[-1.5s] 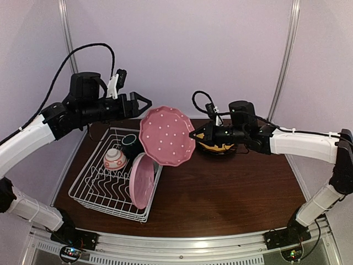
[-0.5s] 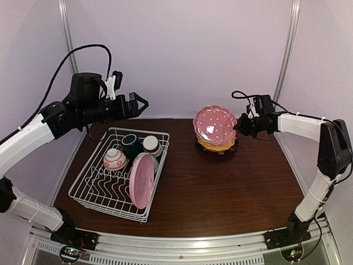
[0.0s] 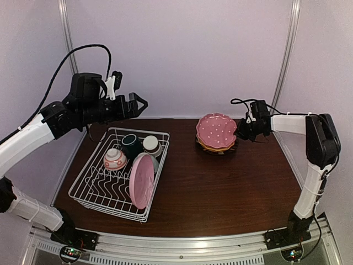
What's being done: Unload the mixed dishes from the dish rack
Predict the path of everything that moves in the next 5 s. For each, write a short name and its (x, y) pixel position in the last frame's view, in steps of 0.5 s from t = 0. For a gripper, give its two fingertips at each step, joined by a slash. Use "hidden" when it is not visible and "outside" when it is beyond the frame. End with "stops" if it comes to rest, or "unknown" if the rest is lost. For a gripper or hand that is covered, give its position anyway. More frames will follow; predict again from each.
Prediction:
robot's left gripper: (127, 109)/(147, 104) (126, 109)/(146, 104) (126, 108)/(146, 104) (126, 109)/(146, 105) (122, 114)/(143, 111) (118, 117)/(139, 115) (116, 125)/(137, 124) (109, 142)/(129, 146) (118, 162)/(136, 166) (127, 174)/(146, 179) (133, 175)/(144, 178)
robot's right gripper: (235, 134)/(236, 134) (234, 136)/(235, 136) (234, 135)/(235, 136) (233, 128)/(237, 132) (233, 132)/(237, 134) (235, 134)/(236, 135) (233, 132)/(238, 136) (234, 107)/(247, 117) (223, 113)/(240, 118) (234, 114)/(256, 115) (242, 113)/(264, 115)

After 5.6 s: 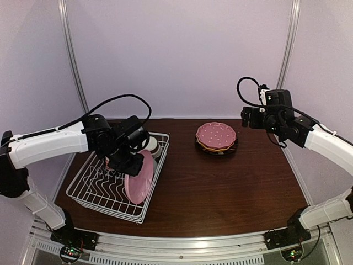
light pink round plate: (139, 177) (136, 164) (143, 146) (150, 130) (156, 120) (162, 119) (167, 118) (171, 121) (183, 119) (204, 116) (213, 120)
robot's left gripper: (132, 169)/(138, 171) (126, 155)/(130, 156) (124, 137)/(127, 139) (124, 113)/(127, 114) (148, 114)/(150, 114) (151, 111)/(154, 111) (152, 113)/(154, 113) (158, 119)/(160, 119) (154, 122)/(167, 118) (141, 120)/(159, 115) (136, 120)/(155, 117)
robot's right gripper: (242, 114)/(264, 115) (241, 113)/(263, 115) (234, 115)/(255, 115) (217, 116)/(234, 115) (201, 121)/(212, 122) (198, 120)/(207, 120) (197, 116)/(206, 116) (198, 118)/(202, 119) (203, 121)/(203, 121) (231, 114)/(231, 114) (234, 124)/(234, 124)

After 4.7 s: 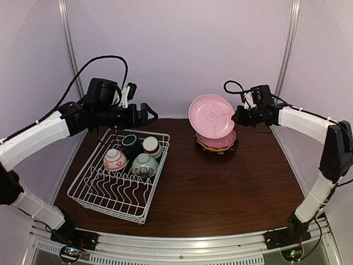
light pink round plate: (212, 116) (214, 122) (216, 129) (217, 132) stops
white cup with brown band: (152, 146) (152, 146) (152, 146) (152, 146) (152, 146) (152, 146) (152, 146) (152, 146) (151, 146) (152, 130) (155, 109)
robot's left gripper: (138, 120)/(157, 116) (135, 121)/(154, 118) (133, 124)/(152, 121) (131, 125)/(151, 124) (123, 128)/(143, 131) (131, 134)/(150, 139) (137, 139)/(156, 145) (142, 142)/(158, 149) (144, 143)/(157, 149) (139, 133)/(153, 139) (141, 107)/(153, 111)
robot's right gripper: (233, 119)/(233, 119) (234, 125)/(234, 125) (235, 129)/(236, 130) (233, 128)/(242, 131) (233, 118)/(250, 123) (239, 119)/(255, 125) (245, 124)/(260, 129) (246, 125)/(261, 131) (246, 126)/(261, 131) (242, 122)/(256, 127) (219, 112)/(227, 116)

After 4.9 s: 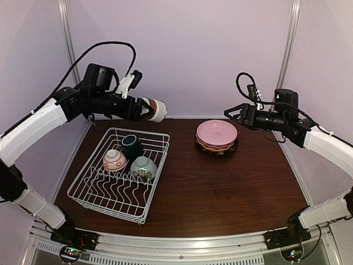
white cup with brown band: (154, 110) (166, 106) (173, 103) (183, 104) (211, 109) (249, 116) (257, 121) (255, 128) (253, 129) stops
robot's left gripper: (140, 108)/(153, 112) (154, 101)/(161, 107) (161, 101)/(167, 108) (158, 101)/(168, 109) (151, 104)/(165, 112) (148, 109)/(163, 118) (148, 113)/(164, 121) (146, 117)/(162, 124) (146, 118)/(164, 126) stops
robot's right gripper: (224, 113)/(233, 118) (195, 102)/(198, 104) (185, 104)/(185, 105) (187, 104)/(187, 104) (233, 102)/(233, 102) (251, 114)/(251, 114) (256, 117)/(257, 117) (253, 123)/(253, 123) (251, 125)/(251, 125) (250, 126)/(251, 126) (247, 125)/(253, 124)

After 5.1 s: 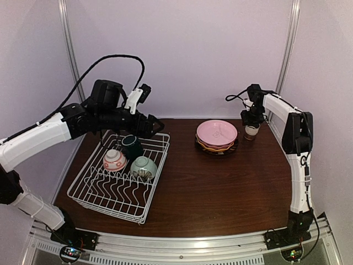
dark green mug: (132, 147) (132, 147) (132, 147) (132, 147) (132, 147) (132, 147) (132, 140) (137, 127) (147, 112) (158, 105) (166, 101)
robot's left gripper: (145, 119)/(163, 126) (124, 121)/(143, 123) (112, 134)/(132, 133) (117, 144)/(136, 142) (122, 145)/(141, 144) (124, 145)/(142, 143) (123, 141)/(141, 139) (121, 120)/(139, 117) (134, 102)/(147, 96) (157, 102)/(167, 96) (161, 96)/(169, 91)
robot's right gripper: (244, 125)/(255, 123) (244, 102)/(262, 102) (234, 112)/(253, 109) (239, 120)/(258, 117) (239, 126)/(258, 122) (238, 125)/(257, 122) (234, 125)/(252, 122) (223, 117)/(237, 118) (195, 105)/(204, 108) (176, 99)/(180, 103) (176, 94)/(175, 98)

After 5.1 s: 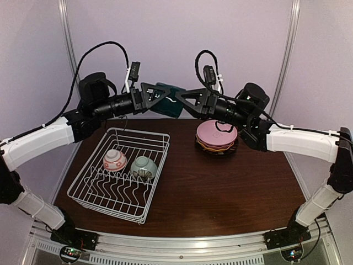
dark green mug: (168, 100) (168, 102) (173, 105) (204, 115) (235, 124) (259, 133) (261, 137) (261, 140) (258, 141) stops
robot's left gripper: (162, 97)/(169, 91) (164, 94)/(168, 88) (161, 99)/(168, 92) (152, 98)/(163, 93) (148, 100)/(160, 95) (147, 103)/(159, 98) (147, 105)/(159, 100) (146, 106)/(159, 101) (145, 108)/(158, 104) (143, 112)/(158, 108) (130, 111)/(148, 108)
robot's right gripper: (175, 95)/(175, 98) (174, 95)/(174, 95) (175, 102)/(175, 102) (216, 108)/(216, 108) (249, 119)/(249, 120) (255, 129)/(255, 129) (256, 140)/(257, 140) (254, 137)/(255, 137) (252, 135)/(255, 136) (249, 133)/(256, 135) (250, 106)/(266, 113)

